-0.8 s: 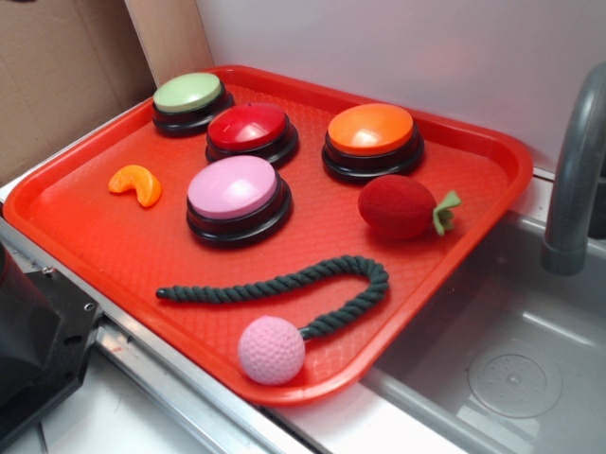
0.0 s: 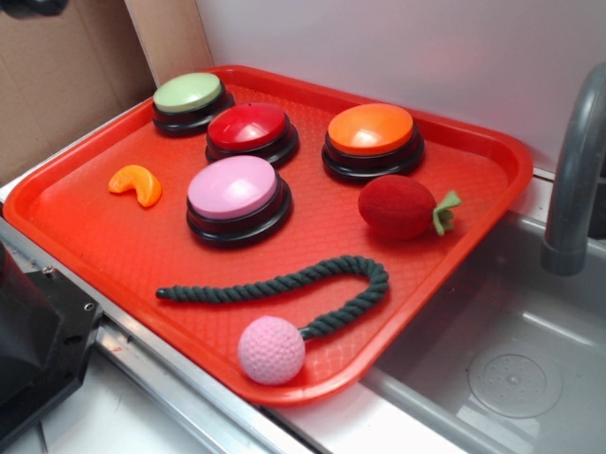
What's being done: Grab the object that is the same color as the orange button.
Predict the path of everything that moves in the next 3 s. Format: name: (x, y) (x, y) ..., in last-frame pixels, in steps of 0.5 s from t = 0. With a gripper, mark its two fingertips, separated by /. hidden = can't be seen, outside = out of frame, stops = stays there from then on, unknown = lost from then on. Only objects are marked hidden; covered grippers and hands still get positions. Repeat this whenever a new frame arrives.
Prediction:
robot's right gripper: outside/(55, 17) (30, 80)/(104, 58) (66, 136)/(140, 113) (86, 176)/(153, 150) (106, 198)/(171, 173) (120, 211)/(181, 187) (141, 204)/(175, 190)

